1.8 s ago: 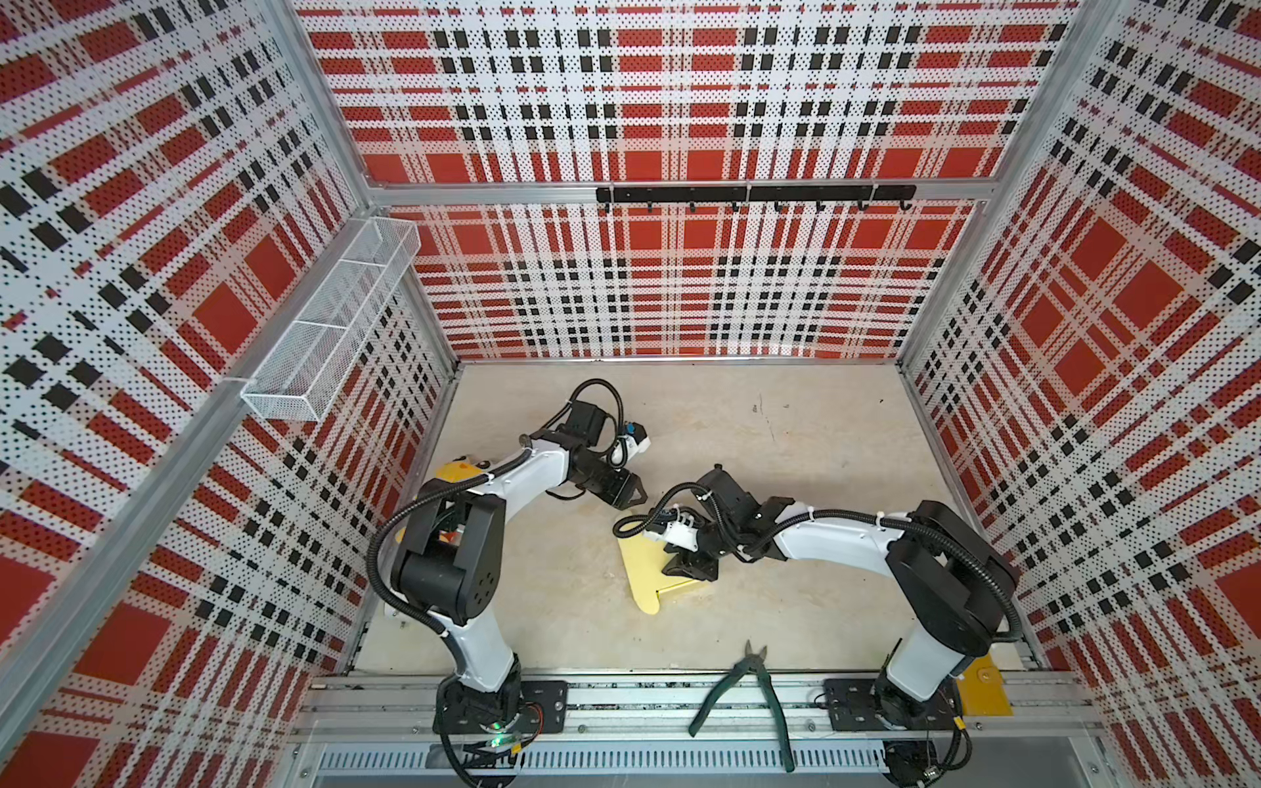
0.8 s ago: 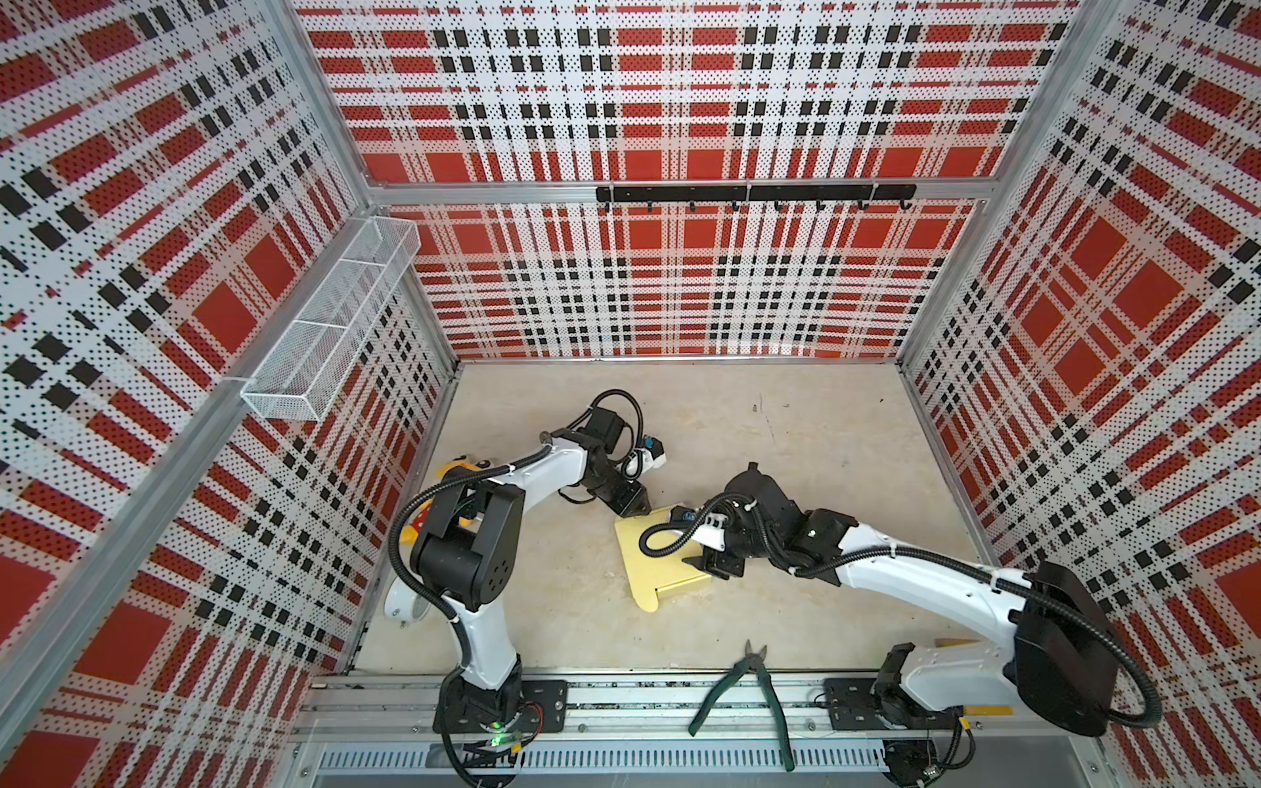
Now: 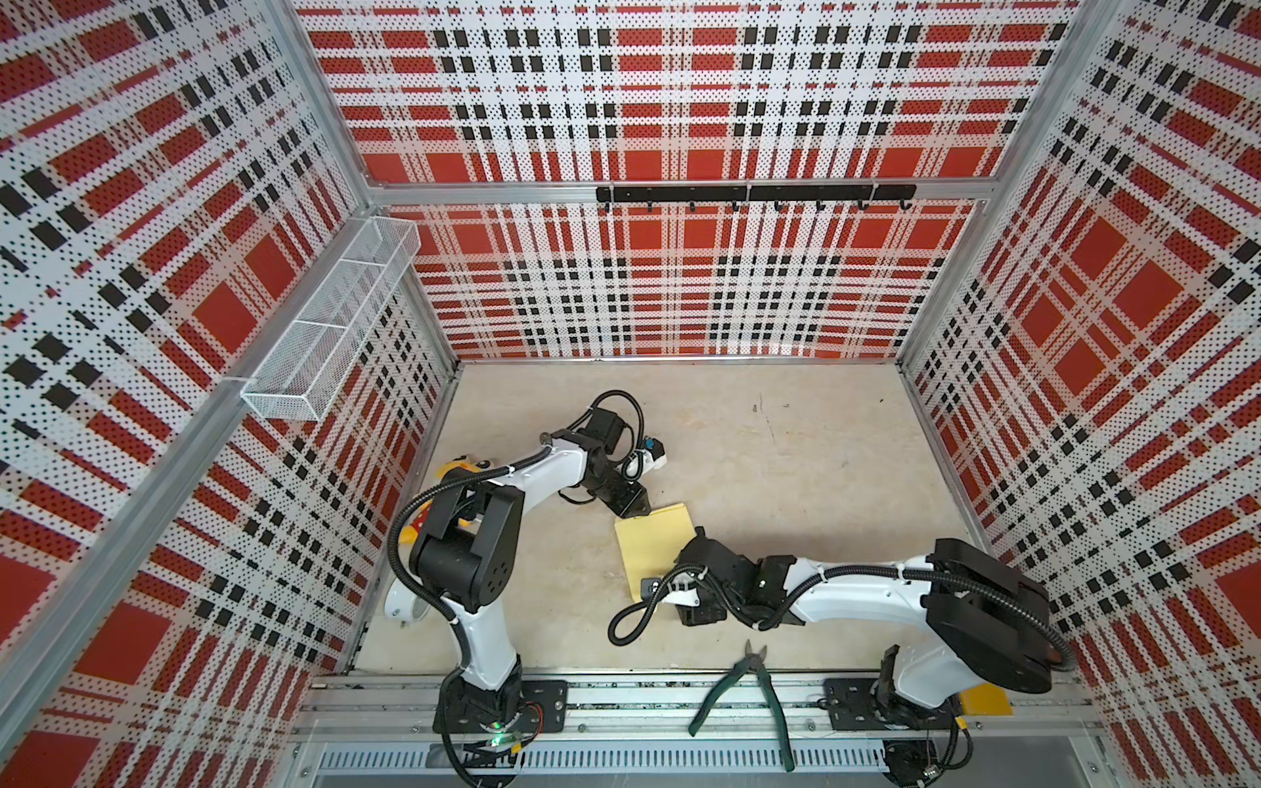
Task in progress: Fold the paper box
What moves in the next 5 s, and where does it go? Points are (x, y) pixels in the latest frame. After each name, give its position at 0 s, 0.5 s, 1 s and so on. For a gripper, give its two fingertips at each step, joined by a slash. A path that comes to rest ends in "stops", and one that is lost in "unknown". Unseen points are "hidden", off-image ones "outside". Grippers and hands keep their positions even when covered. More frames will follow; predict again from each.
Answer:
yellow paper box: (660, 552) (661, 550) (664, 548) (664, 548) (665, 547) (666, 546) (668, 539) (692, 473) (674, 487) (660, 500) (654, 506)
robot's left gripper: (644, 508)/(649, 513) (645, 508)/(649, 513) (646, 507)/(650, 511) (647, 506)/(651, 510) (647, 506)/(651, 510) (647, 504)/(652, 509) (638, 485)/(651, 497) (572, 396)/(593, 403) (593, 421)/(614, 428) (611, 434)/(628, 454) (630, 456)/(636, 479)
robot's right gripper: (679, 602)/(678, 562) (683, 590)/(675, 553) (689, 585)/(680, 545) (688, 587)/(679, 546) (684, 576)/(676, 540) (675, 560)/(672, 537) (674, 552)/(674, 534) (697, 492)/(712, 473) (682, 501)/(695, 484) (663, 511)/(672, 494) (664, 513)/(672, 496)

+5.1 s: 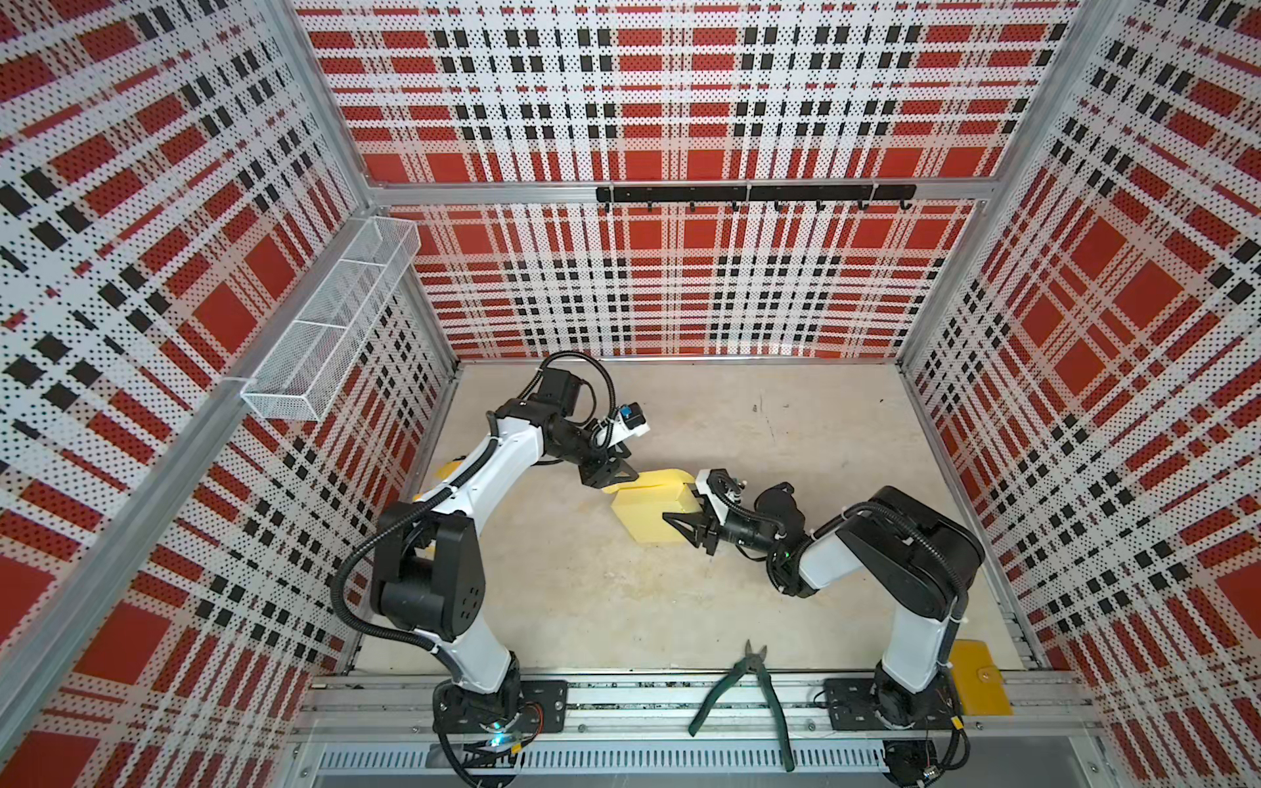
yellow paper box: (654, 506) (656, 506) (660, 512) (668, 517) (673, 519) stops
robot's left gripper: (631, 456)/(637, 477) (640, 475)/(641, 484) (650, 488)/(650, 488) (662, 494)/(662, 495) (668, 497)/(669, 501) stops
robot's right gripper: (664, 514)/(672, 496) (667, 514)/(675, 496) (672, 518)/(685, 493) (679, 523)/(699, 494) (687, 524)/(711, 496) (694, 524)/(721, 498) (702, 535)/(730, 509) (716, 535)/(743, 511) (734, 519)/(764, 499) (723, 502)/(746, 485) (730, 532)/(759, 497)

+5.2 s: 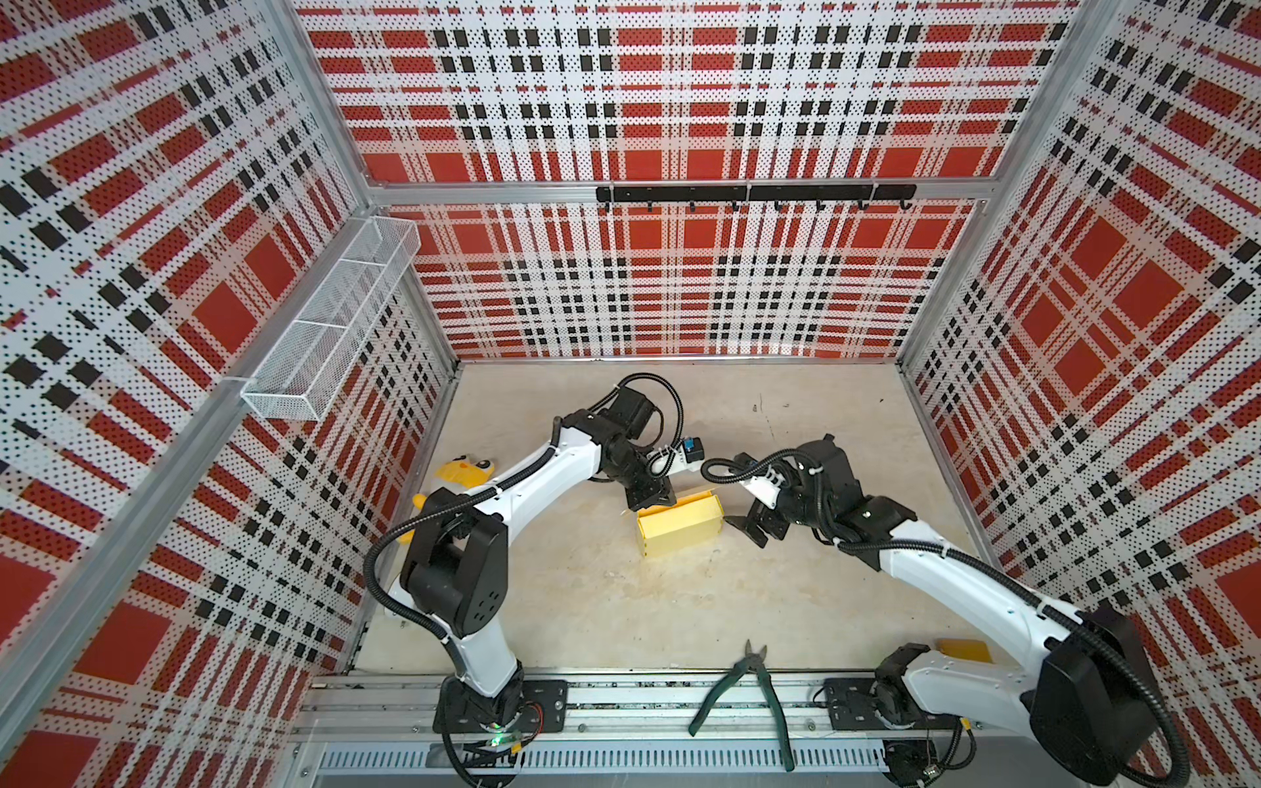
robot's right gripper: (727, 518)/(748, 472) (719, 508)/(723, 459) (714, 524)/(712, 477) (711, 530)/(706, 492) (710, 531)/(705, 496) (709, 535)/(703, 496) (708, 532)/(702, 489) (708, 522)/(704, 476) (688, 536)/(680, 494) (694, 540)/(685, 503) (693, 534)/(688, 512)

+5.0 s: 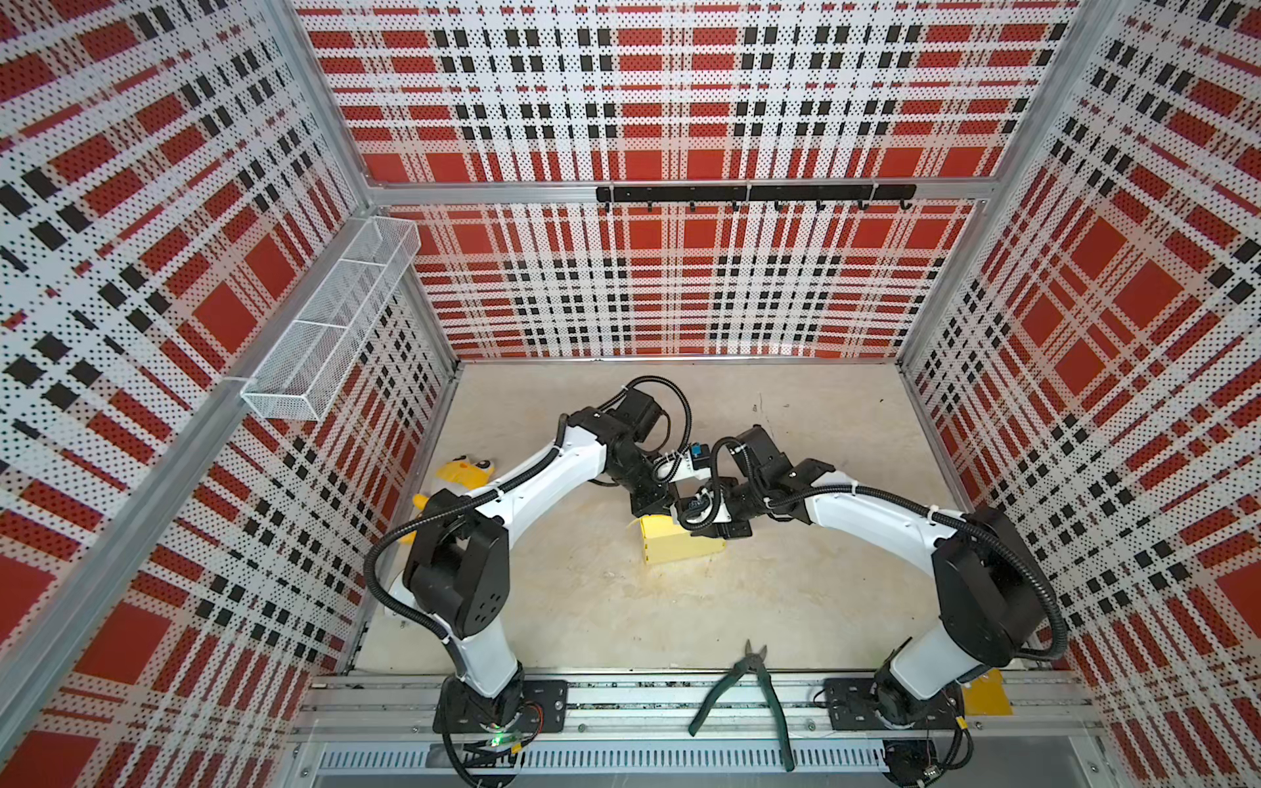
robot's left gripper: (681, 509)/(682, 515) (629, 437)/(641, 457) (621, 462)/(638, 478) (632, 471)/(647, 488) (641, 482)/(649, 491) stops
robot's right gripper: (693, 535)/(688, 512) (694, 524)/(693, 502) (688, 517)/(694, 495) (686, 512)/(695, 493) (685, 512)/(694, 493) (683, 515)/(695, 491) (685, 513)/(697, 490) (684, 519)/(699, 490) (685, 520)/(701, 490) (686, 513)/(703, 489) (684, 506)/(700, 485)

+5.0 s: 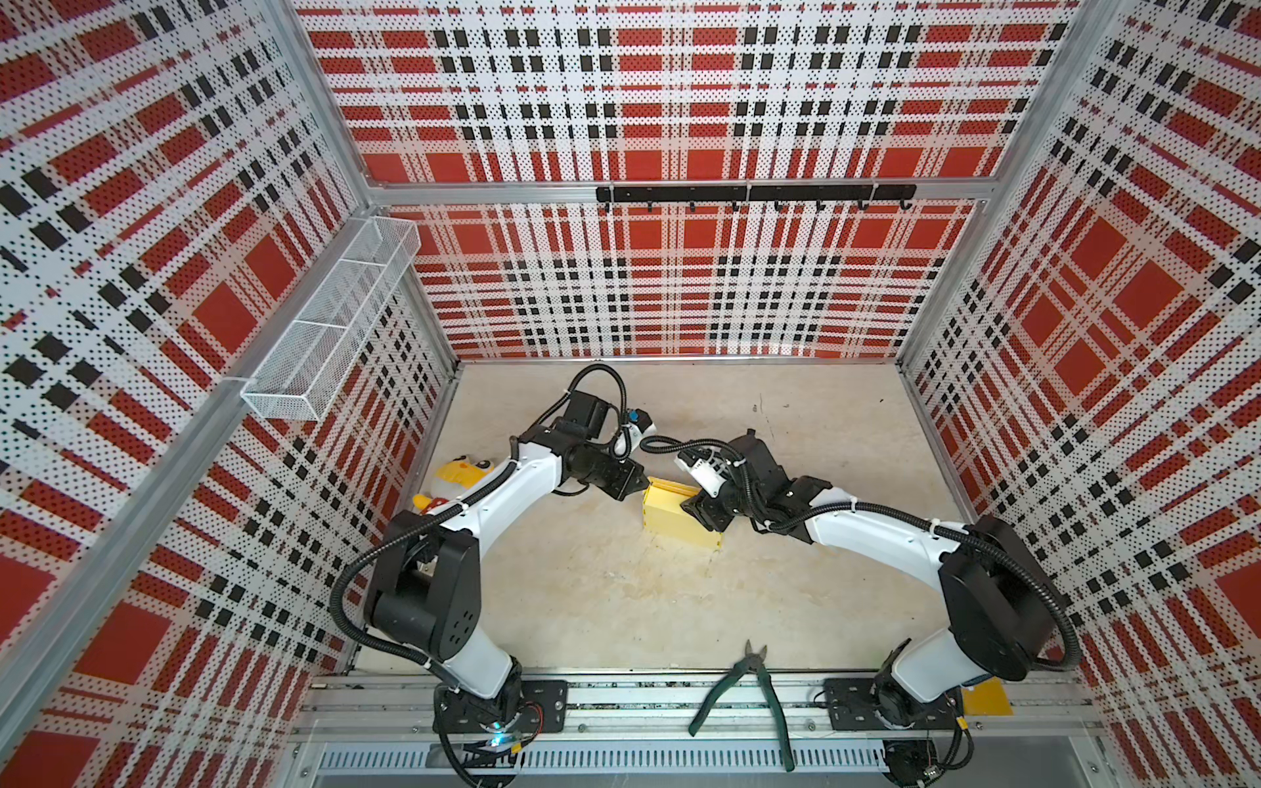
robot's right gripper: (684, 506)/(700, 485) (682, 505)/(698, 483) (682, 504)/(699, 482) (684, 503)/(703, 479) (699, 492)/(722, 468) (736, 512)/(755, 499) (741, 511)/(747, 507) (736, 508)/(741, 506) (736, 506)/(749, 501) (735, 505)/(741, 503) (732, 506)/(738, 504)

